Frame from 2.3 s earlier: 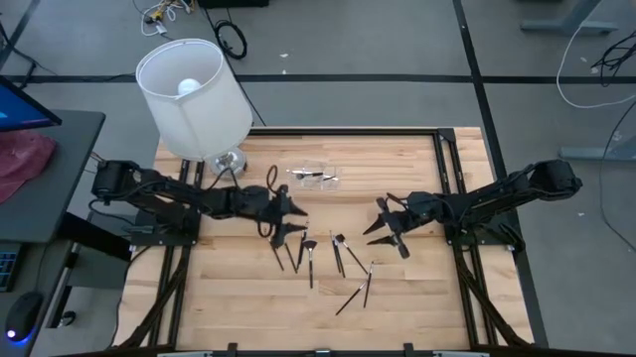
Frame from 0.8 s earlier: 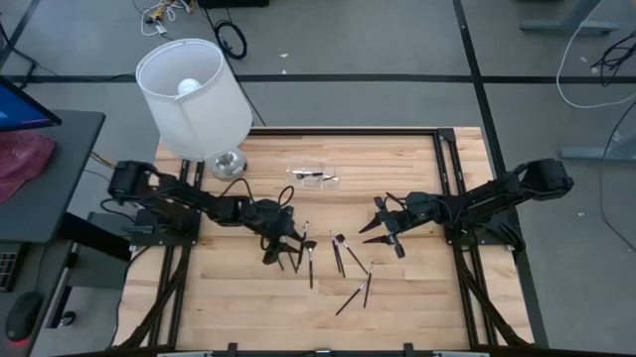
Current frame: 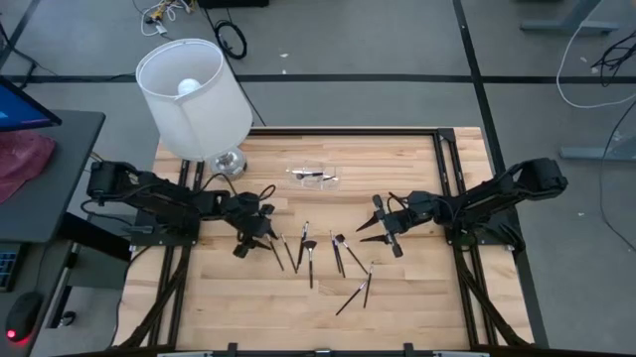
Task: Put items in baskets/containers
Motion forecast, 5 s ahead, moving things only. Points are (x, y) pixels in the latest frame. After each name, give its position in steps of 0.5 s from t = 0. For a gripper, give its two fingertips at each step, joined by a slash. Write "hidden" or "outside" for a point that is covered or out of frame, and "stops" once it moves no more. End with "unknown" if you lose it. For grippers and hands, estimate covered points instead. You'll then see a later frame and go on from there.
thin black makeup brush: (276, 254) (276, 254) (276, 254) (280, 252) (288, 247) (297, 242) (305, 243) stops
thin black makeup brush: (289, 253) (289, 253) (289, 253) (294, 249) (307, 240) (320, 231) hidden hidden hidden hidden hidden
black makeup brush with silver ferrule: (302, 245) (302, 245) (302, 245) (306, 243) (315, 237) (325, 232) stops
black fan makeup brush: (310, 264) (310, 264) (310, 264) (314, 263) (322, 263) (331, 262) stops
robot's left gripper: (278, 240)/(272, 250) (274, 233)/(269, 243) (275, 236)/(270, 246) (276, 238)/(271, 247) (273, 241)/(273, 242) (289, 241)/(289, 242) (299, 238)/(299, 238) (300, 235)/(300, 235) (302, 239)/(301, 246) (298, 232)/(297, 243) (298, 240)/(298, 240)
robot's right gripper: (360, 241)/(356, 232) (359, 238)/(355, 228) (357, 232)/(355, 223) (357, 232)/(355, 223) (357, 232)/(355, 222) (329, 218)/(328, 209) (310, 232)/(309, 223) (307, 243)/(306, 235) stops

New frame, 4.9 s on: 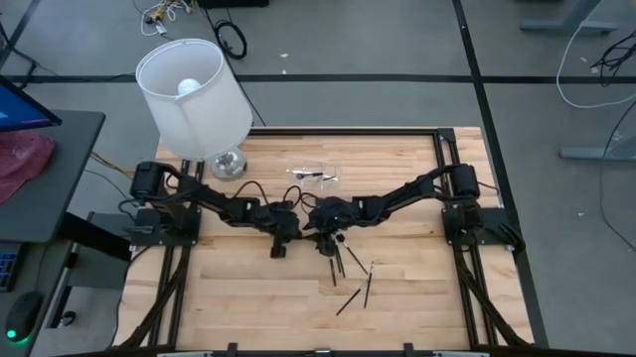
thin black makeup brush: (307, 239) (307, 238) (311, 236) (311, 232) (309, 227) (310, 218) (316, 204) (316, 194) (315, 194) (314, 190) (310, 179)
robot's left gripper: (298, 238)/(298, 241) (301, 238)/(300, 239) (307, 233)/(307, 234) (307, 231)/(306, 233) (307, 215)/(307, 223) (292, 180)/(295, 188) (291, 177)/(295, 185) (313, 187)/(314, 195) (315, 188)/(316, 193) (314, 186)/(315, 188) (304, 174)/(305, 176)
robot's right gripper: (304, 238)/(303, 230) (309, 240)/(309, 231) (310, 242)/(309, 235) (310, 236)/(310, 235) (310, 235)/(310, 234) (325, 192)/(325, 191) (344, 176)/(344, 176) (316, 197)/(316, 197) (315, 199)/(315, 198) (316, 200)/(314, 194) (318, 194)/(318, 183)

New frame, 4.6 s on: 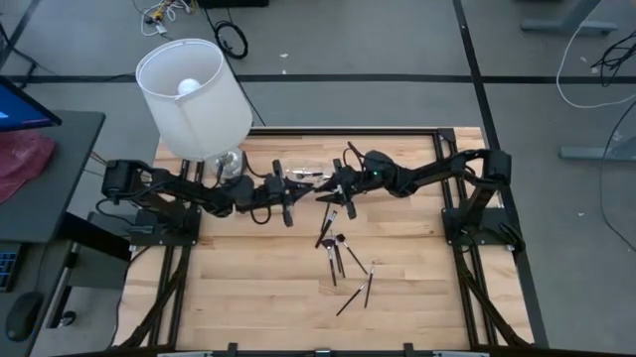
thin black makeup brush: (314, 189) (309, 176) (306, 173) stops
robot's left gripper: (314, 185)/(314, 186) (301, 173)/(302, 174) (290, 166)/(291, 167) (289, 167)/(290, 168) (289, 165)/(294, 171) (306, 184)/(310, 192) (313, 213)/(315, 221) (318, 211)/(322, 218) (326, 206)/(330, 212) (325, 205)/(330, 211) (325, 214)/(327, 216)
robot's right gripper: (316, 200)/(314, 193) (318, 194)/(318, 183) (319, 192)/(320, 181) (319, 192)/(320, 181) (319, 192)/(319, 181) (317, 196)/(317, 184) (330, 218)/(328, 207) (340, 232)/(340, 222) (344, 235)/(344, 226) stops

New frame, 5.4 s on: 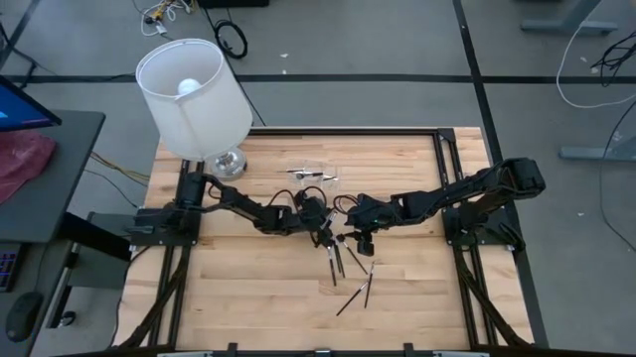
robot's left gripper: (324, 217)/(325, 218) (325, 220)/(325, 220) (326, 220)/(326, 221) (327, 220)/(327, 221) (329, 222)/(329, 222) (331, 219)/(331, 220) (330, 219)/(330, 219) (330, 218)/(331, 219) (331, 220)/(331, 221) (330, 217)/(332, 222) (317, 203)/(320, 210)
robot's right gripper: (345, 235)/(345, 226) (346, 226)/(345, 216) (340, 215)/(339, 205) (339, 213)/(338, 203) (340, 215)/(339, 209) (340, 215)/(339, 209) (339, 220)/(338, 214) (339, 220)/(338, 214) (339, 220)/(339, 219) (339, 219)/(339, 218) (346, 203)/(346, 202)

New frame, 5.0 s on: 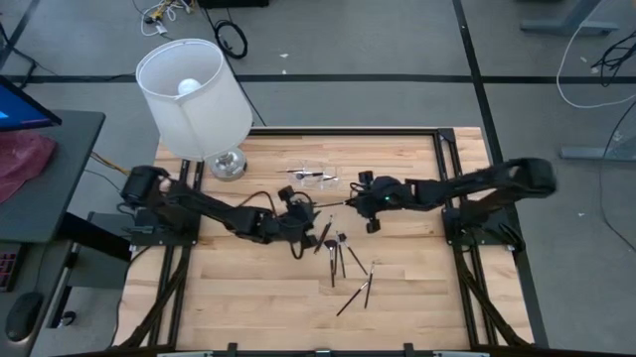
thin black makeup brush: (328, 205) (343, 178) (333, 173) stops
robot's left gripper: (317, 203)/(320, 210) (295, 194)/(298, 200) (288, 190)/(291, 196) (288, 190)/(291, 196) (289, 192)/(292, 198) (311, 209)/(314, 215) (322, 231)/(326, 237) (322, 229)/(327, 235) (320, 229)/(324, 235) (319, 230)/(323, 235) (314, 228)/(318, 233)
robot's right gripper: (346, 203)/(346, 202) (362, 170)/(362, 170) (352, 162)/(352, 162) (346, 165)/(344, 165) (345, 160)/(342, 157) (361, 184)/(360, 182) (354, 222)/(354, 221) (347, 230)/(346, 228) (345, 228)/(343, 220) stops

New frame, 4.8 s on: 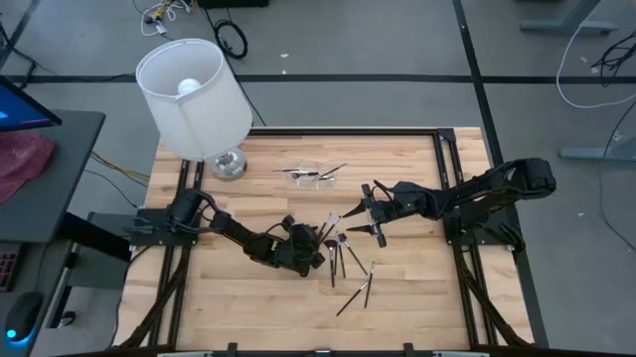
robot's right gripper: (346, 230)/(343, 218) (346, 230)/(343, 218) (346, 230)/(343, 218) (334, 233)/(331, 222) (327, 230)/(325, 221) (328, 230)/(325, 222) (327, 228)/(325, 220) (326, 234)/(324, 228) (326, 236)/(323, 230) (326, 234)/(325, 233) (326, 230)/(326, 229)

